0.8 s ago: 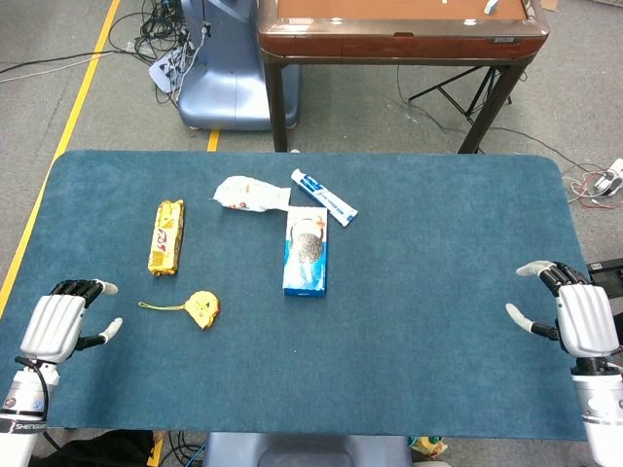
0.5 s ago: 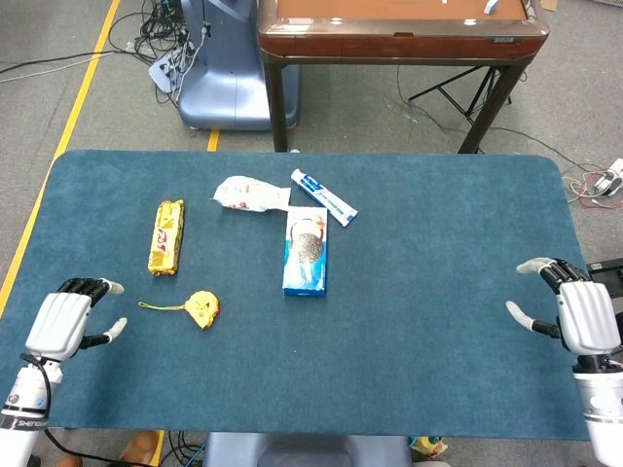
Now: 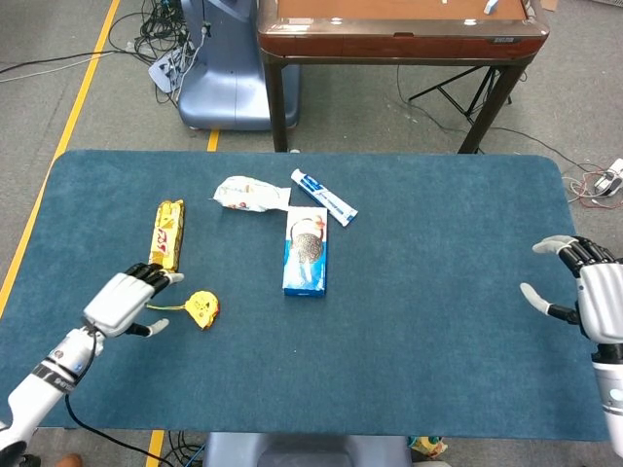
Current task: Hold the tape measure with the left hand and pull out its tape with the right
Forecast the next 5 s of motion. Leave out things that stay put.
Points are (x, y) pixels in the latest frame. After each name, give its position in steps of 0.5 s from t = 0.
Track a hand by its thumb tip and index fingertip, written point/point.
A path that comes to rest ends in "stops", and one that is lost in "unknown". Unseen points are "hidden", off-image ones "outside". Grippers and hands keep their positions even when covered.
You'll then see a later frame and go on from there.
yellow tape measure: (201, 308) (201, 308) (201, 310) (202, 315) (206, 320) (206, 319) (202, 316) (199, 313) stops
left robot hand: (166, 322)/(182, 277) (180, 323)/(204, 280) (185, 328)/(214, 286) (173, 337)/(200, 295) (176, 343)/(197, 298) (207, 339)/(222, 289) (204, 331)/(217, 282) (190, 331)/(205, 284) (194, 333)/(207, 290) (200, 332)/(208, 293) (200, 326)/(204, 290)
right robot hand: (523, 285)/(534, 249) (535, 291)/(549, 255) (542, 295)/(557, 259) (538, 296)/(552, 260) (539, 299)/(553, 263) (550, 302)/(565, 266) (557, 305)/(573, 269) (558, 307)/(574, 271) (561, 308)/(577, 272) (562, 308)/(579, 272) (555, 306)/(571, 270)

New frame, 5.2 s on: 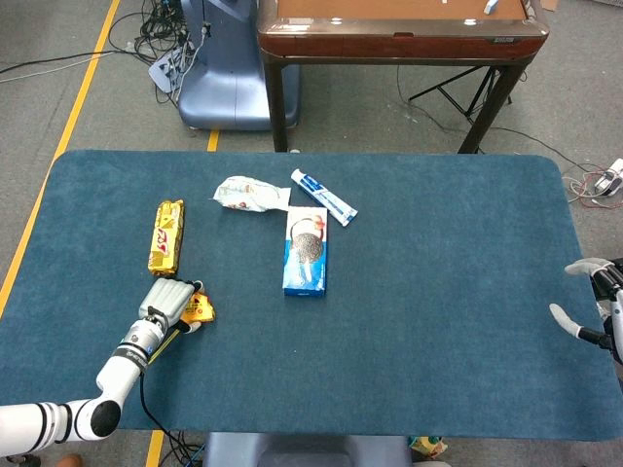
yellow tape measure: (197, 308) (206, 289) (227, 281) (240, 276) (247, 276) (250, 279) (249, 280) (244, 280) (238, 278) (237, 277) (225, 282)
left robot hand: (200, 324)/(202, 289) (210, 306)/(213, 269) (231, 299)/(234, 262) (245, 292)/(247, 257) (252, 292)/(255, 257) (255, 295)/(258, 260) (254, 297)/(258, 262) (250, 296)/(252, 261) (243, 295)/(245, 260) (241, 293)/(243, 260) (228, 298)/(231, 266)
right robot hand: (551, 306)/(567, 270) (458, 303)/(458, 259) (346, 304)/(330, 244) (297, 295)/(281, 237) (275, 295)/(258, 234) (267, 293)/(250, 232) (264, 291)/(248, 230) (266, 285)/(254, 235) (269, 275)/(265, 251) (270, 270)/(269, 262) (293, 261)/(293, 253)

